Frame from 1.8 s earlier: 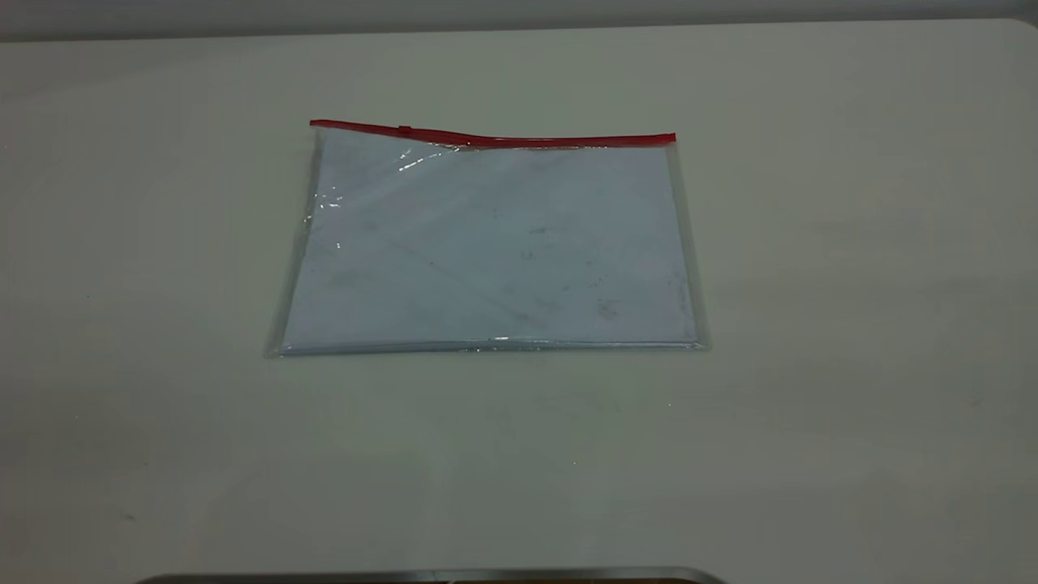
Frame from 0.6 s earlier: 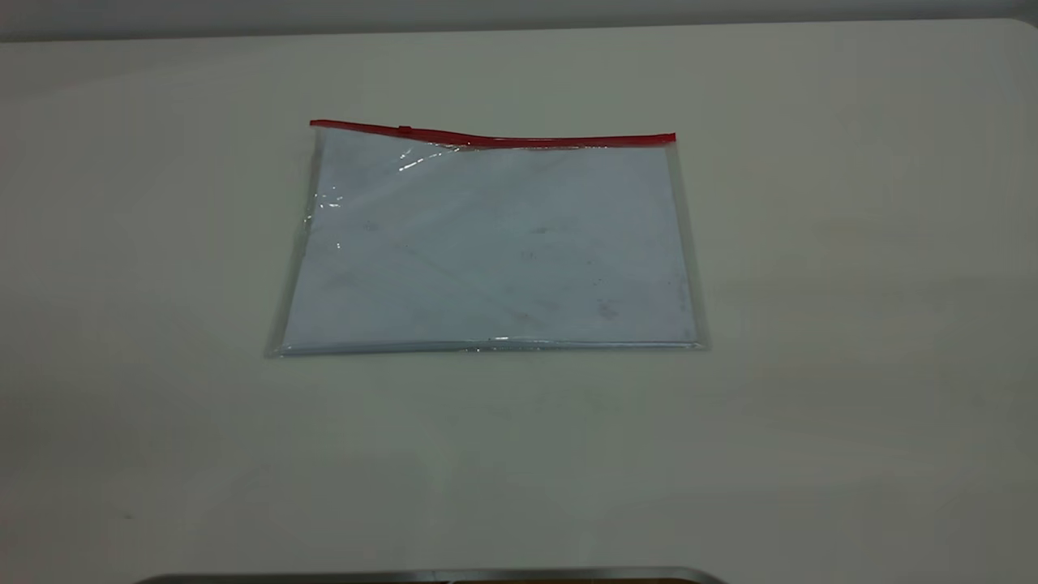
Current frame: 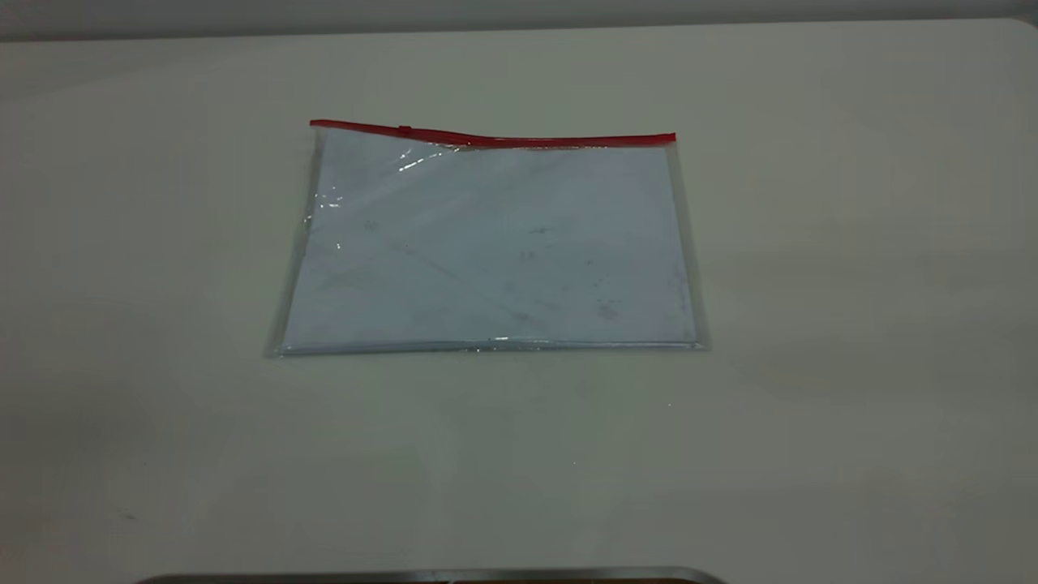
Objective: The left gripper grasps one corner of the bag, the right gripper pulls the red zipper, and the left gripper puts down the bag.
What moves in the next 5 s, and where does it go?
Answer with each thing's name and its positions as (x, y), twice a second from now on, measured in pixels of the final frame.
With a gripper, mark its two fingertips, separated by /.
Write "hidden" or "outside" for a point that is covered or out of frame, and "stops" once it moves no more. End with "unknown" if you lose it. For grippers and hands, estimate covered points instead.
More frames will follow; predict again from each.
clear plastic bag with red zipper: (491, 243) (491, 243) (491, 243) (491, 243) (491, 243) (491, 243) (492, 243) (483, 219) (483, 209) (504, 240) (503, 241)
robot's left gripper: outside outside outside (28, 87)/(89, 72) (177, 92)/(231, 80) (283, 135)/(321, 123) (352, 161)/(382, 148) (371, 136)/(373, 135) (397, 64)/(397, 67) (420, 91)/(419, 95) (419, 94)/(417, 97)
robot's right gripper: outside outside outside (669, 1)/(713, 3) (536, 84)/(578, 82) (515, 81)/(556, 79) (520, 77)/(562, 75) (503, 35)/(543, 29) outside (400, 39)/(428, 34) (421, 81)/(442, 70)

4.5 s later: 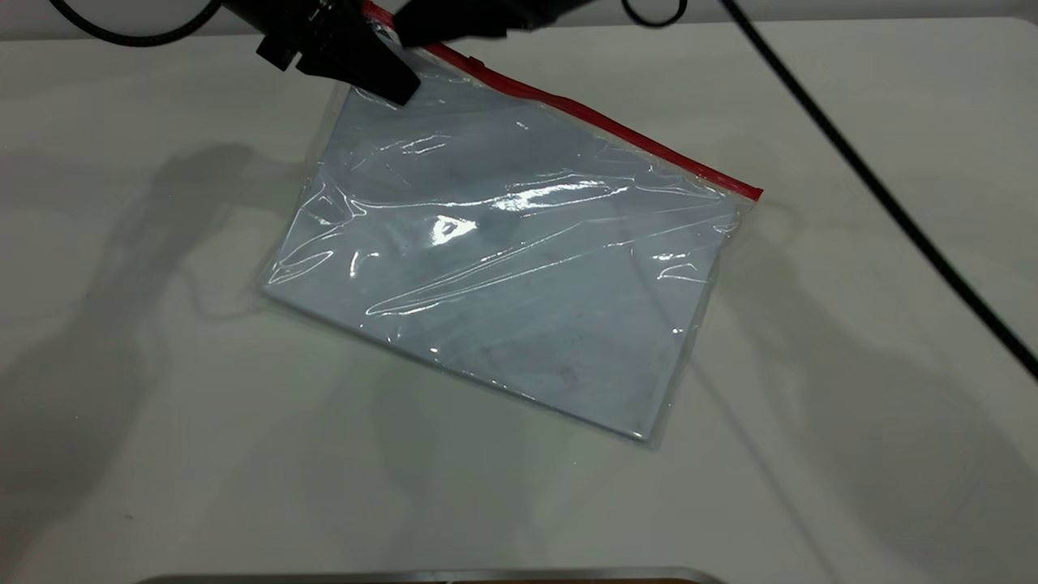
clear plastic bag with red zipper: (504, 240) (503, 241) (501, 242) (486, 231) (463, 200) (441, 160) (438, 146) (464, 198) (478, 233) (482, 251) (483, 256)
robot's left gripper: (420, 91)/(419, 94) (419, 94)/(417, 97) (415, 93)/(414, 96) (412, 88)/(411, 91) (378, 9)/(378, 11) outside outside (400, 30)/(401, 32) outside outside outside
robot's right gripper: (401, 35)/(429, 30) (420, 81)/(442, 70) (449, 79)/(459, 73) (455, 77)/(456, 76) (495, 63)/(497, 62) (578, 126)/(579, 124) (681, 160)/(682, 159) (660, 64)/(672, 56) outside outside outside

